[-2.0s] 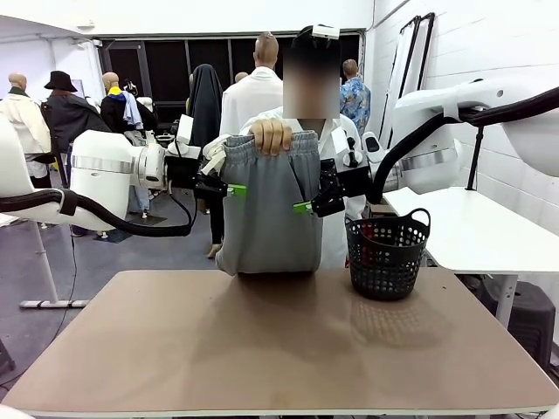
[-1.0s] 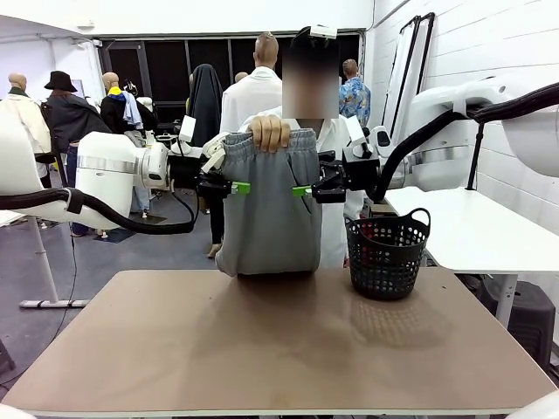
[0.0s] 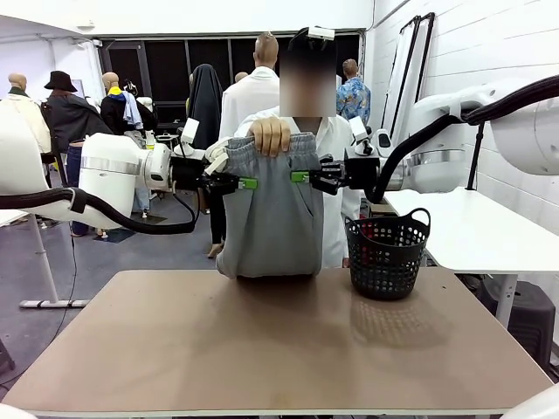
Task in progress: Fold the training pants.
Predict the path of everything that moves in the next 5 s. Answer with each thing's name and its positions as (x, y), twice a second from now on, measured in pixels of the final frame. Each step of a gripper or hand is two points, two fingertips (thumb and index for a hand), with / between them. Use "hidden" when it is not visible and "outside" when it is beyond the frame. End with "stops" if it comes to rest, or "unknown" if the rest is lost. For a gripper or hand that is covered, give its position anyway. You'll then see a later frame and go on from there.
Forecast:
hand on the right: (344, 266)/(348, 274) (346, 265)/(350, 273) outside outside (321, 264)/(319, 271) (319, 262)/(317, 269) (317, 260)/(314, 267) (315, 258)/(311, 265) outside outside outside

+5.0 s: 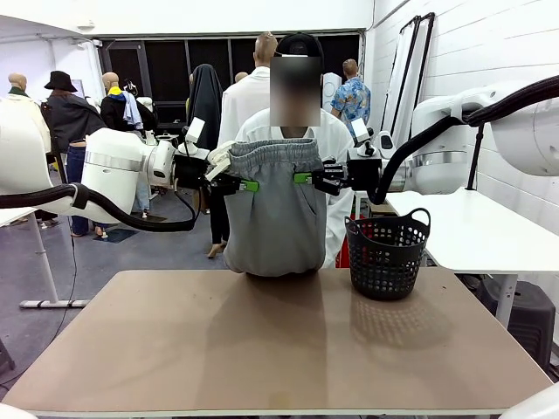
gray training pants: (275, 208) (275, 207) (275, 206) (274, 209) (275, 215) (275, 215) (275, 216) (275, 217) (275, 218) (275, 219) (274, 223)

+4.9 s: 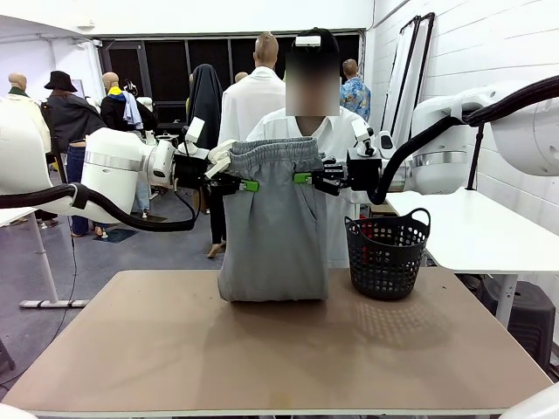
gray training pants: (274, 223) (275, 223) (274, 224) (274, 231) stops
hand on the left: outside outside outside (236, 142)/(229, 144) (234, 142)/(225, 141) (240, 140)/(236, 132) (259, 143)/(260, 132) (273, 150)/(271, 159) stops
hand on the right: outside outside (314, 157)/(317, 155) (304, 140)/(308, 141) (295, 138)/(302, 142) (295, 143)/(295, 149) (294, 146)/(290, 152) (294, 145)/(288, 150) (299, 137)/(307, 139) (329, 116)/(341, 124) outside

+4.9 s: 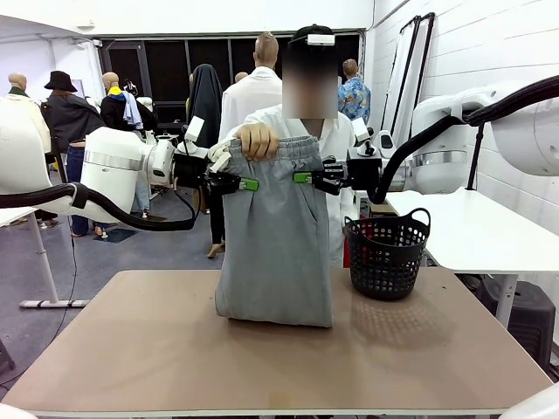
robot's left gripper: (258, 185)/(258, 184) (258, 185)/(258, 184) (258, 185)/(258, 184) (258, 185)/(258, 184) (258, 186)/(259, 184) (255, 190)/(259, 179) (250, 190)/(255, 172) (247, 187)/(251, 170) (235, 185)/(236, 168) stops
robot's right gripper: (294, 175)/(294, 176) (294, 175)/(294, 176) (294, 175)/(294, 176) (294, 175)/(294, 176) (294, 175)/(294, 177) (295, 171)/(296, 181) (301, 166)/(302, 183) (307, 164)/(307, 179) (321, 163)/(318, 177) (324, 168)/(321, 181) (328, 169)/(323, 182)

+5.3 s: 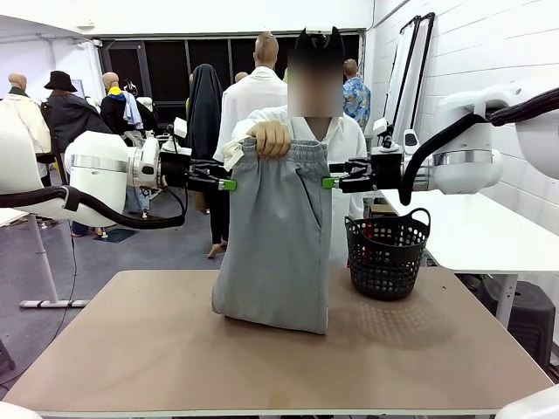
robot's left gripper: (236, 186)/(234, 172) (241, 188)/(240, 174) (244, 191)/(246, 178) (242, 194)/(249, 181) (243, 196)/(250, 184) (256, 197)/(261, 186) (260, 194)/(266, 183) (259, 192)/(264, 182) (268, 185)/(269, 176) (273, 184)/(274, 176) (274, 183)/(275, 179)
robot's right gripper: (329, 170)/(323, 182) (324, 173)/(319, 184) (316, 181)/(315, 190) (317, 189)/(319, 198) (311, 187)/(315, 196) (306, 187)/(309, 196) (302, 187)/(303, 198) (298, 179)/(299, 191) (293, 173)/(295, 186) (294, 175)/(295, 186) (296, 174)/(295, 179)

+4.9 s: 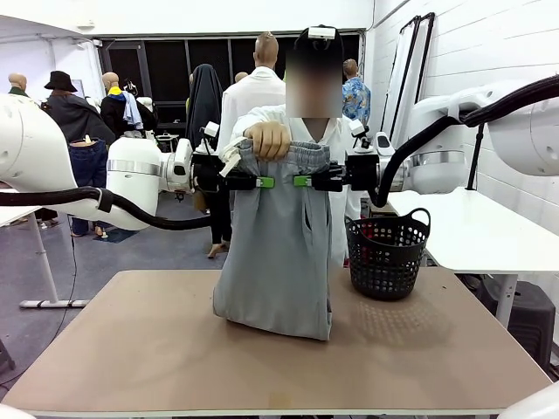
hand on the left: (285, 152)/(279, 159) (284, 154)/(279, 161) (284, 155)/(281, 162) (284, 155)/(286, 162) (284, 155)/(288, 159) (280, 153)/(288, 152) (276, 151)/(288, 147) outside outside outside outside

